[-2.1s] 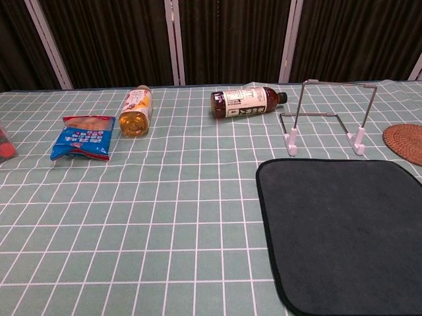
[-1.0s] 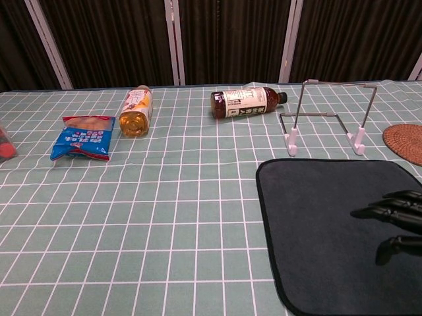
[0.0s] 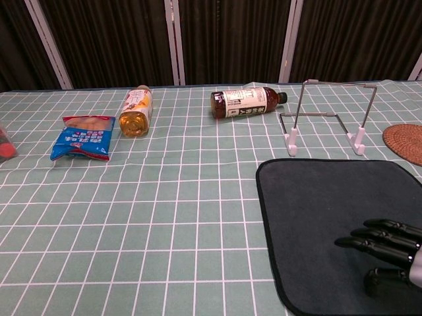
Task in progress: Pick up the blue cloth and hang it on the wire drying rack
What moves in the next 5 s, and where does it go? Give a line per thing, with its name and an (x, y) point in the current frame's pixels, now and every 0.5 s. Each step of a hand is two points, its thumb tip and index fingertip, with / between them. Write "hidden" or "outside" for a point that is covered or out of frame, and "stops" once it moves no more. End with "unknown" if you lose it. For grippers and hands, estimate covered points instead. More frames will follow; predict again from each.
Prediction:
blue and dark grey cloth: (356, 237) (356, 237) (356, 236) (355, 234) (355, 233) (352, 217) (348, 204) (344, 194) (344, 188) stops
five-fingered robot hand: (419, 315)/(370, 294) (416, 315)/(371, 288) (409, 307)/(376, 285) (406, 296)/(383, 282) (403, 291)/(392, 284) (380, 232)/(372, 226) (358, 193)/(347, 185) (349, 171)/(332, 159) (348, 164)/(333, 152) (348, 164)/(334, 153) (347, 166)/(335, 156)

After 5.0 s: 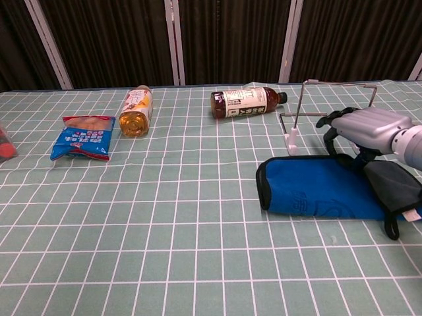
five-fingered robot hand: (347, 167)/(335, 156) (347, 169)/(320, 113) (412, 181)/(366, 171) (417, 224)/(386, 197) (405, 215)/(378, 196) (401, 208)/(383, 200) (401, 206)/(386, 200) (401, 195)/(389, 190) (408, 173)/(396, 161) (420, 157)/(393, 127) (379, 150)/(332, 105)

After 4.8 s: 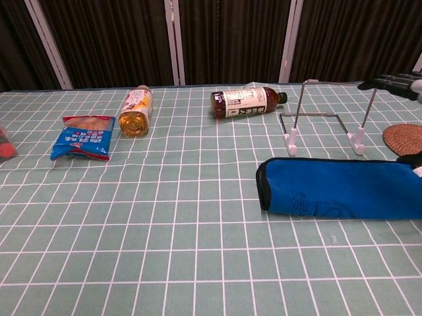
blue and dark grey cloth: (349, 188) (349, 188) (349, 188) (349, 188) (349, 188) (349, 188) (349, 188) (350, 188) (351, 188) (354, 188) (359, 188)
five-fingered robot hand: (421, 138)/(382, 92) (332, 168)/(277, 124) (313, 194)/(260, 161) (300, 207)/(248, 181) (295, 209)/(246, 187) (294, 209)/(252, 192) (294, 209)/(257, 194) (295, 208)/(263, 195) (298, 207)/(270, 194) (302, 206)/(277, 192) (313, 202)/(293, 189)

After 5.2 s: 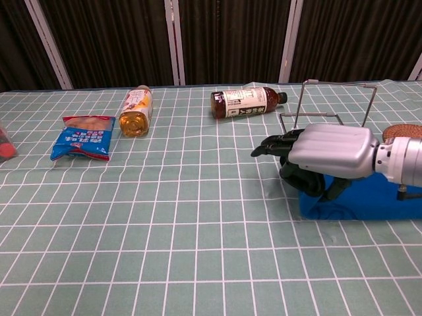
blue and dark grey cloth: (363, 188) (366, 176) (353, 122) (356, 97) (357, 99) (344, 82) (338, 74) (333, 79) (330, 78) (329, 84) (329, 88)
five-fingered robot hand: (320, 200)/(301, 188) (333, 163)/(318, 146) (352, 70)/(351, 46) (387, 31)/(383, 8) (373, 41)/(371, 10) (365, 24)/(363, 0) (351, 11)/(343, 0) (334, 23)/(329, 0) (323, 27)/(321, 2) (328, 34)/(324, 10) (336, 41)/(332, 18)

